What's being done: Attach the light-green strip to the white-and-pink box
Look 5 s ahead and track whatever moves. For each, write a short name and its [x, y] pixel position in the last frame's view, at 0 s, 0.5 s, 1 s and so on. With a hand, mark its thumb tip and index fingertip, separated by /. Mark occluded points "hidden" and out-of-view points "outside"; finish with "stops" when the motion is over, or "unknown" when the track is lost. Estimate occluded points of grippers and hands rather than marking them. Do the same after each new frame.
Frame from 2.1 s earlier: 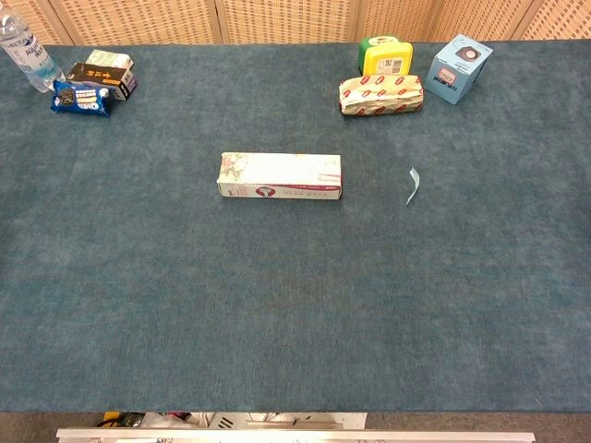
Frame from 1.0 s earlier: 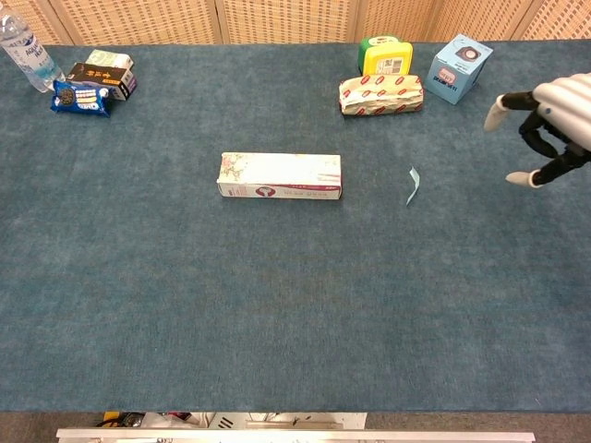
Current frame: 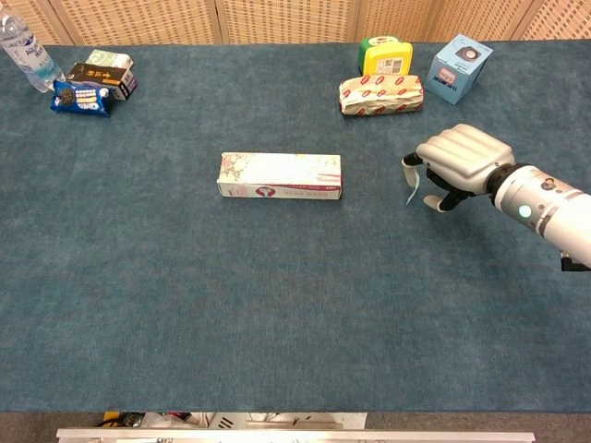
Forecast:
light-green strip: [415, 186] [415, 186] [414, 186] [413, 189] [394, 180] [347, 162] [305, 162] [286, 151] [264, 149] [256, 149] [260, 156]
right robot hand: [426, 198]/[413, 185] [417, 199]/[408, 190] [416, 198]/[407, 192] [412, 195]/[407, 191] [393, 181]/[390, 178] [348, 164]/[344, 160] [308, 163]/[303, 159] [289, 150]/[284, 146] [267, 147]/[263, 143] [258, 146]/[255, 141] [262, 152]/[260, 148]

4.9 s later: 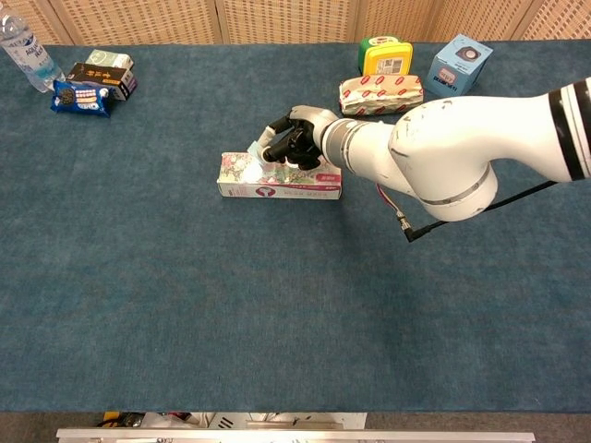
light-green strip: [259, 155] [265, 159] [268, 164] [269, 165] [268, 167] [268, 171] stops
left robot hand: outside outside outside outside outside outside outside [0, 152]/[26, 94] [57, 169]/[104, 123] [127, 173]/[184, 139] [175, 176]/[233, 148]
right robot hand: [260, 151]/[258, 147] [267, 155]/[265, 150] [272, 159]/[270, 154] [273, 157]/[270, 153] [268, 136]/[269, 138] [272, 105]/[273, 108] [348, 63]/[339, 55] [478, 46]/[459, 29] [541, 52]/[521, 34] [543, 58]/[523, 40] [549, 61]/[530, 44]

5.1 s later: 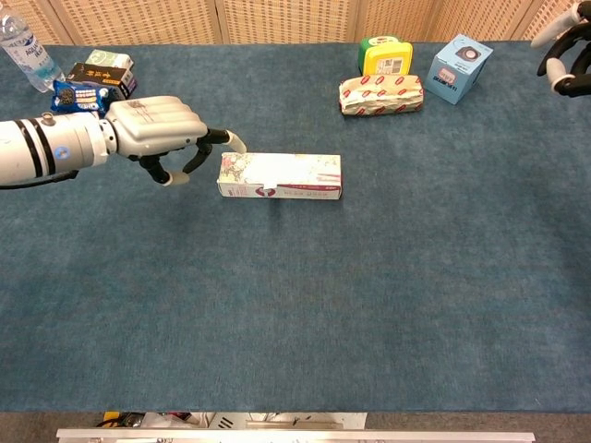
left robot hand: [187, 178]/[244, 150] [209, 183]/[265, 158] [214, 187]/[269, 164] [215, 190]/[269, 168] [220, 191]/[272, 169] [221, 191]/[274, 169] [223, 191]/[277, 170] [224, 190]/[279, 169] [222, 186]/[276, 162] [217, 181]/[272, 153] [128, 133]/[168, 76]
right robot hand: [552, 62]/[533, 45] [568, 62]/[549, 46] [577, 61]/[557, 44] [582, 60]/[562, 43] [588, 59]/[569, 42] [589, 59]/[574, 42] [589, 60]/[577, 43] [589, 61]/[581, 43] [589, 61]/[584, 42] outside outside

